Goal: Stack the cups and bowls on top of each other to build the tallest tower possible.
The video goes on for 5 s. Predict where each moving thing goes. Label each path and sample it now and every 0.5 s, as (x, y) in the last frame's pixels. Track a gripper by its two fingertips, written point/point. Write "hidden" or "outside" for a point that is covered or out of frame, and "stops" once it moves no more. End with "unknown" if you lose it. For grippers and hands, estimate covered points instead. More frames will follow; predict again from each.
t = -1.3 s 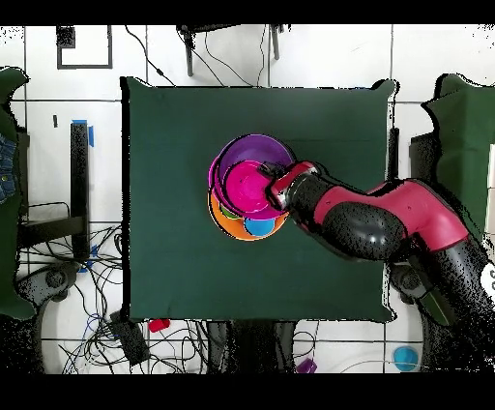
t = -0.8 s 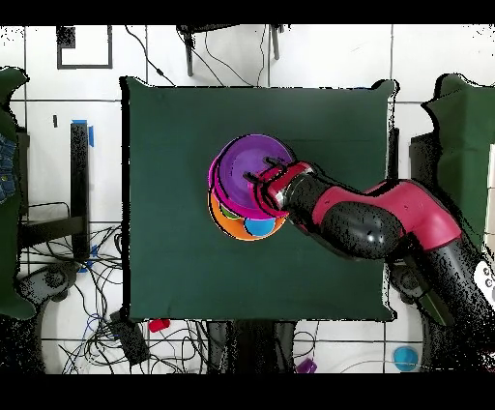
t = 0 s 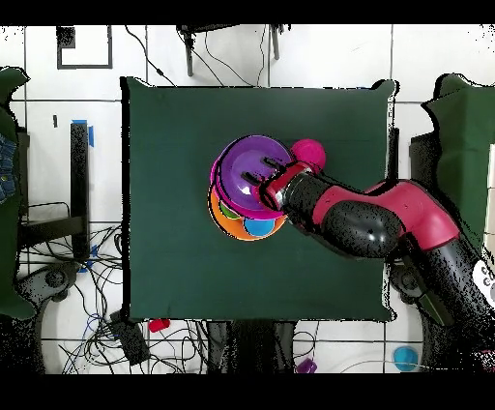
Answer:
gripper: (250, 172)/(264, 161) (255, 169)/(270, 157) (251, 163)/(267, 151) (243, 127)/(260, 116) (246, 85)/(262, 72) (255, 43)/(271, 28) (261, 24)/(276, 8) (271, 14)/(285, 0) (297, 26)/(312, 15) (336, 51)/(349, 39) (361, 69)/(373, 54)

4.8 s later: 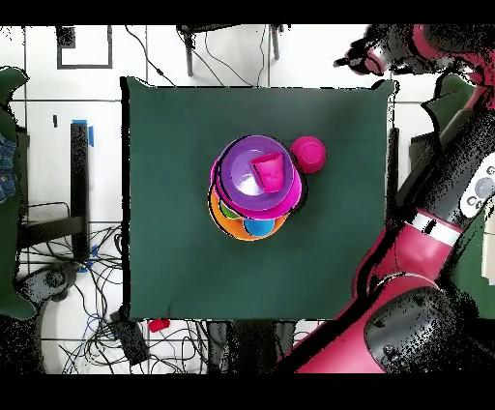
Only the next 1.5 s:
gripper: (352, 60)/(365, 47) (361, 78)/(371, 64) (360, 100)/(368, 87) (353, 114)/(360, 102)

